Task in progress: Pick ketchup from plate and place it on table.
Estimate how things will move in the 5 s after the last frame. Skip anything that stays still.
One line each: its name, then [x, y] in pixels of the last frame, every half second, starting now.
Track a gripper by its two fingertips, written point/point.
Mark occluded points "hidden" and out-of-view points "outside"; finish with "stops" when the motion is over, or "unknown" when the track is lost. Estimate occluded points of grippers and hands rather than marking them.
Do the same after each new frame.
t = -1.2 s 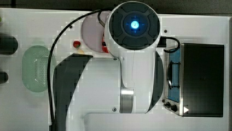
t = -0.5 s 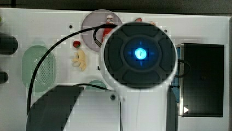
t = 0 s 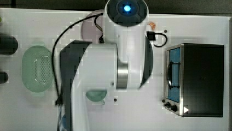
red ketchup bottle: [108, 35] hidden hidden hidden hidden [107, 35] [108, 30] [110, 25] [115, 29] [127, 59] [127, 61]
gripper: [126, 62]/[109, 48] [124, 54]/[106, 46] [120, 40]/[104, 37] [118, 42]/[102, 40] [117, 40]/[103, 39] [114, 41]/[103, 40] [115, 38]/[104, 36] [116, 33]/[103, 31] [122, 44]/[107, 40] [131, 70]/[118, 65] [129, 78]/[118, 73]

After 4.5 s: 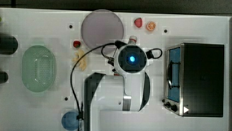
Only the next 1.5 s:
red ketchup bottle: [127, 59] [127, 61] [127, 63] [128, 65]
gripper: [130, 70]/[118, 65] [130, 78]/[118, 73] [129, 80]/[115, 74] [132, 71]/[116, 61]

